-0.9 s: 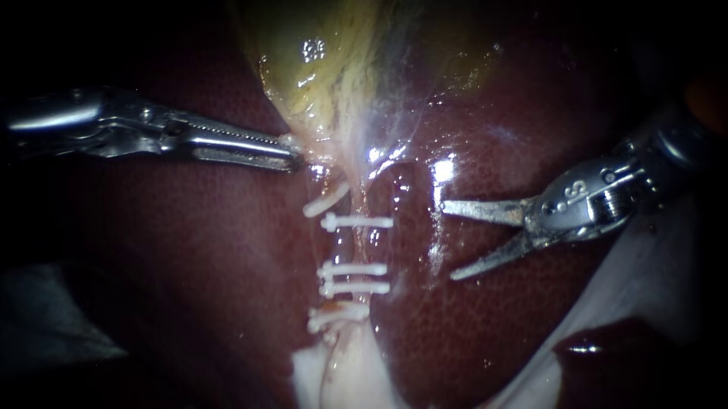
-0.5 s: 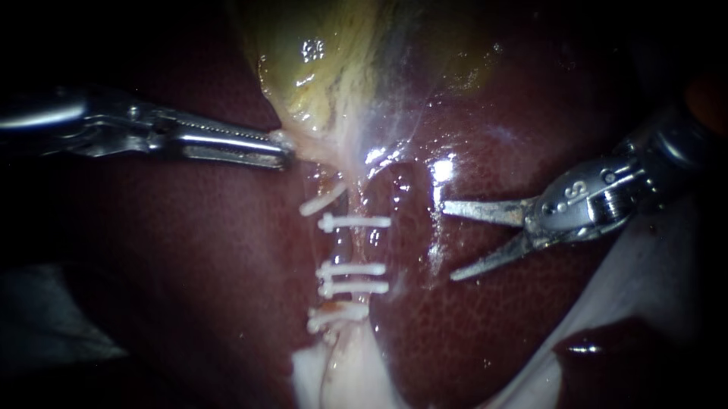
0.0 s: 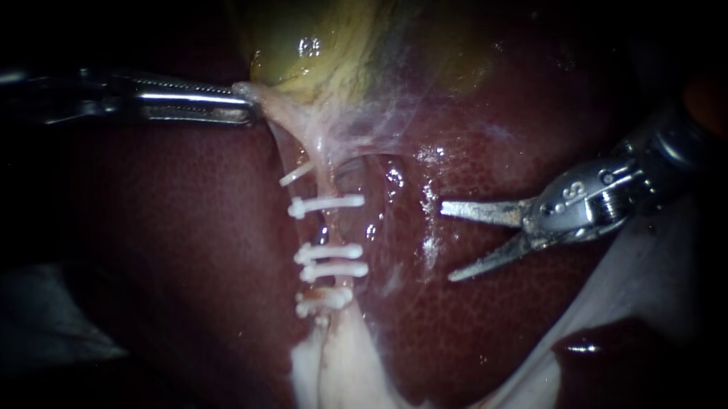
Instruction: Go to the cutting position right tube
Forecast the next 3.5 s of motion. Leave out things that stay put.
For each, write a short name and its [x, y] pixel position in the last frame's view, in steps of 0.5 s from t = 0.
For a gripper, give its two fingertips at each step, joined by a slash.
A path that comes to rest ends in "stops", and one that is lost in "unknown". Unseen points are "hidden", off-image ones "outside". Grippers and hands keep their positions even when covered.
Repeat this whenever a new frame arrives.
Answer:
pink tube with white clips: [333, 228] [338, 229] [338, 229] [338, 229] [338, 231] [331, 233] [321, 235] [315, 236]
right gripper: [441, 208]/[449, 278] [411, 202]/[411, 274] [379, 213]/[370, 273] [361, 218]/[356, 274] [339, 215]/[315, 262] [305, 222]/[301, 267] [277, 222]/[279, 269] [260, 223]/[266, 270]

